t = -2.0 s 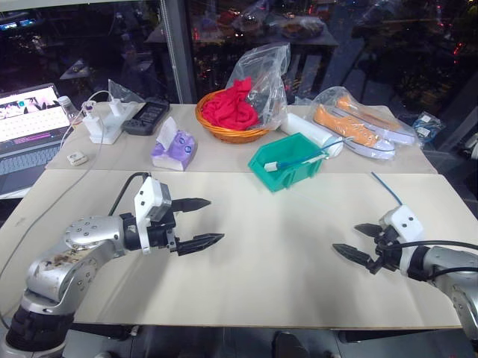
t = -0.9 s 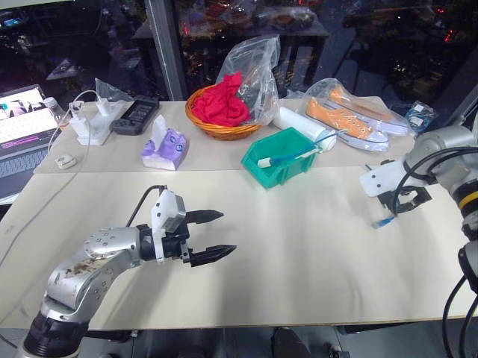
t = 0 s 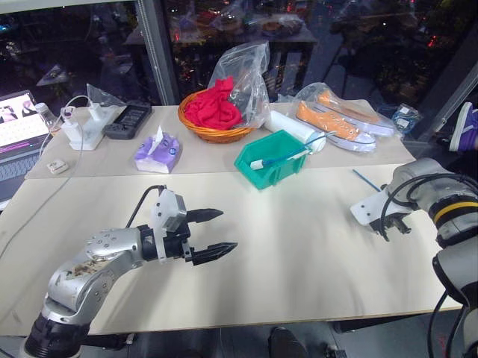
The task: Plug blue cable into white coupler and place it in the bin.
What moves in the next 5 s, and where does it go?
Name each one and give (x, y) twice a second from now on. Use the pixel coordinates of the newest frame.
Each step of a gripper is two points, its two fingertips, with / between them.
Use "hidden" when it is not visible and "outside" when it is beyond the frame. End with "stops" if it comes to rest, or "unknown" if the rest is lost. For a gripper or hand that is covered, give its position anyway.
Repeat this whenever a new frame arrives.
blue ethernet cable: (382, 197) (344, 222) (284, 230) (281, 231) (284, 232) (285, 232) (285, 230) (299, 202) (304, 204) (305, 204) (308, 197)
left gripper: (224, 213)/(238, 244) (222, 213)/(238, 243) (220, 215)/(235, 245) (222, 219)/(235, 249) (238, 233)/(247, 260) (244, 236)/(249, 252) (247, 242)/(249, 248) (262, 216)/(263, 221) (268, 217)/(269, 222) stops
right gripper: (376, 217)/(381, 224) (324, 238)/(326, 243) (256, 240)/(255, 250) (258, 228)/(254, 252) (288, 184)/(271, 209) (294, 200)/(273, 222) (297, 199)/(275, 221) (283, 239)/(264, 245) (273, 213)/(267, 208) (270, 216)/(261, 207) (276, 218)/(273, 213)

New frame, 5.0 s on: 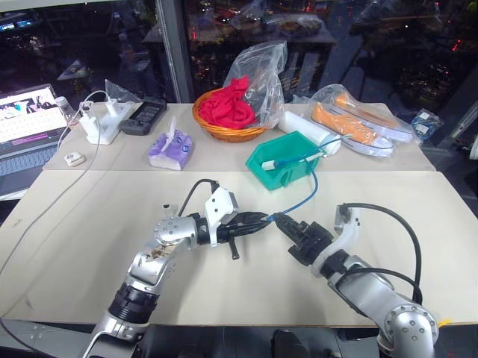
blue ethernet cable: (308, 197) (307, 198) (305, 198) (306, 198) (306, 194) (305, 192) (303, 188) (302, 186) (340, 173) (335, 170) (332, 166)
left gripper: (270, 216)/(271, 221) (270, 215)/(270, 221) (269, 215)/(270, 221) (270, 214)/(270, 220) (270, 213)/(270, 219) (268, 211)/(269, 218) (265, 208)/(269, 217) (262, 205)/(270, 220) (190, 195)/(202, 202) (161, 217)/(181, 219) (164, 211)/(187, 213)
right gripper: (276, 218)/(273, 213) (273, 218)/(269, 213) (264, 217)/(256, 211) (269, 216)/(264, 211) (272, 216)/(269, 213) (271, 215)/(268, 211) (270, 212)/(267, 208) (270, 207)/(267, 204) (300, 192)/(297, 189) (296, 189)/(294, 185) (292, 186)/(290, 182)

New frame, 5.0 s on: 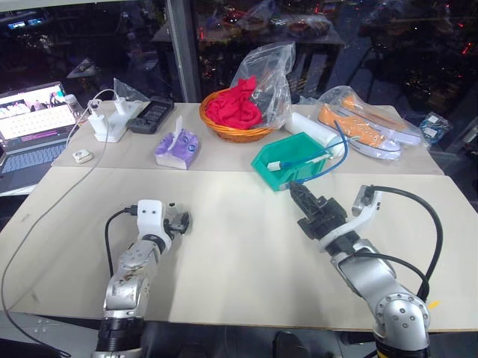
blue ethernet cable: (332, 166) (331, 167) (330, 168) (335, 170) (302, 188) (302, 191) (301, 192) (295, 192) (290, 192) (287, 193) (286, 194)
small white coupler: (173, 208) (182, 206) (205, 201) (253, 229) (278, 241) (279, 240) (280, 238) (279, 239) (279, 240) stops
left gripper: (164, 211)/(187, 213) (176, 208)/(193, 208) (201, 202)/(213, 205) (249, 228)/(259, 234) (273, 239)/(282, 248) (276, 237)/(285, 247) (276, 236)/(285, 245) (276, 236)/(285, 246) (275, 237)/(284, 247) stops
right gripper: (292, 186)/(290, 182) (291, 186)/(289, 182) (290, 187)/(288, 183) (295, 201)/(292, 197) (284, 227)/(279, 226) (284, 229)/(278, 228) (285, 231)/(280, 230) (284, 232)/(279, 231) (283, 232)/(278, 231) (281, 233)/(276, 234) (280, 235)/(274, 236)

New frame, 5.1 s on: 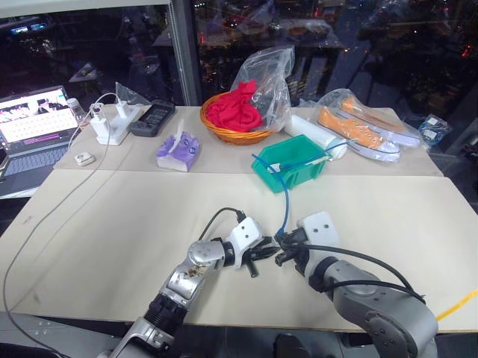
blue ethernet cable: (285, 194) (283, 194) (282, 195) (279, 196) (273, 199) (268, 201) (268, 200) (267, 200) (267, 201) (266, 202) (279, 178)
small white coupler: (276, 242) (274, 242) (273, 242) (272, 242) (269, 244) (267, 245) (267, 244) (267, 244) (270, 244) (272, 243) (274, 222)
left gripper: (273, 239)/(281, 248) (271, 239)/(280, 248) (270, 239)/(279, 248) (269, 239)/(277, 249) (265, 242)/(274, 251) (264, 242)/(273, 251) (264, 241)/(272, 251) (263, 239)/(272, 250) (261, 232)/(272, 246) (259, 225)/(271, 243) (248, 221)/(262, 240)
right gripper: (279, 236)/(274, 236) (278, 235)/(273, 236) (277, 235)/(273, 236) (276, 236)/(271, 237) (272, 238)/(268, 240) (270, 238)/(265, 240) (269, 237)/(265, 240) (269, 236)/(265, 239) (272, 235)/(267, 238) (275, 235)/(270, 237) (278, 212)/(274, 213)

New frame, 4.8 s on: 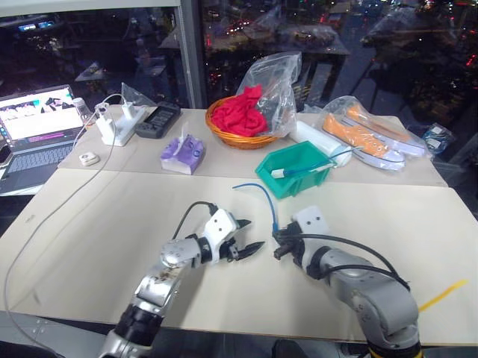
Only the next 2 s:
blue ethernet cable: (269, 202) (294, 142) (306, 98) (299, 140) (300, 141)
small white coupler: (276, 243) (271, 190) (279, 137) (274, 169) (274, 170)
left gripper: (252, 222)/(265, 242) (243, 220)/(258, 239) (244, 219)/(260, 237) (241, 216)/(257, 233) (174, 184)/(198, 192)
right gripper: (277, 233)/(273, 235) (280, 179)/(276, 181) (288, 125)/(284, 127) (297, 111)/(287, 117) (303, 178)/(285, 185)

